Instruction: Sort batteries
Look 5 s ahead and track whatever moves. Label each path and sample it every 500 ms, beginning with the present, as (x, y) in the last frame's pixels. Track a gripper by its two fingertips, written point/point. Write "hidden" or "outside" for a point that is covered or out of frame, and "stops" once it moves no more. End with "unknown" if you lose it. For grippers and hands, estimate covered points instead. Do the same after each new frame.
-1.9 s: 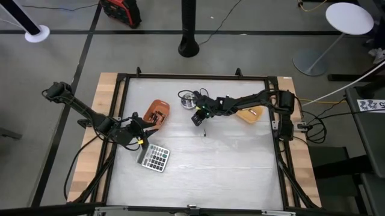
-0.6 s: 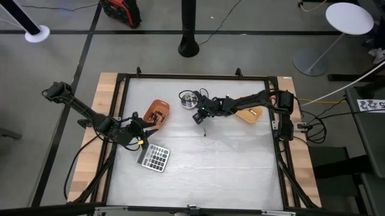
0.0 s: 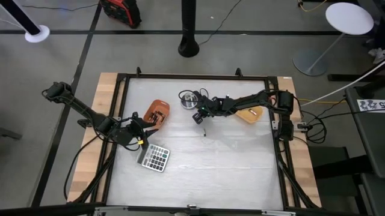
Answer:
robot's left gripper: (156, 125)/(158, 129) (156, 125)/(158, 129) (156, 125)/(158, 129) (156, 125)/(158, 129) (156, 125)/(158, 129) (156, 124)/(158, 129) (156, 124)/(158, 129) (156, 124)/(158, 129) (155, 123)/(157, 127) (149, 118)/(151, 123) (155, 125)/(156, 130)
robot's right gripper: (200, 110)/(200, 110) (200, 112)/(200, 112) (204, 112)/(204, 111) (210, 109)/(210, 109) (232, 106)/(232, 106) (247, 111)/(247, 111) (254, 114)/(254, 112) (252, 113)/(253, 109) (242, 103)/(244, 99) (228, 113)/(230, 109) (215, 128)/(216, 124)

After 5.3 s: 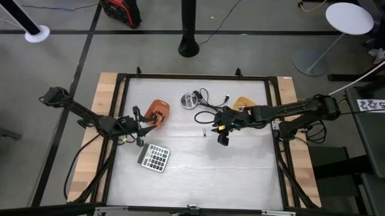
robot's left gripper: (156, 120)/(157, 126) (158, 119)/(159, 125) (158, 116)/(159, 121) (154, 114)/(156, 119) (150, 110)/(151, 116) stops
robot's right gripper: (212, 130)/(213, 126) (209, 140)/(210, 136) (205, 133)/(208, 131) (203, 133)/(206, 130) (204, 132)/(207, 130) (205, 131)/(206, 130) (206, 131)/(206, 130) (206, 131)/(206, 130) (215, 127)/(216, 126) (238, 115)/(238, 114) (247, 110)/(247, 109)

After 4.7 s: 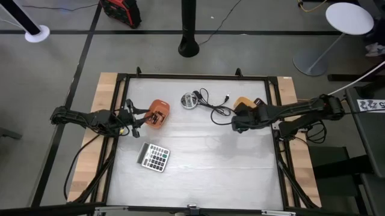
robot's right gripper: (243, 113)/(244, 112) (252, 109)/(252, 108) (249, 109)/(252, 106) (249, 107)/(252, 103) (236, 116)/(237, 112) (242, 126)/(242, 121) (245, 127)/(244, 122) (242, 135)/(241, 130) stops

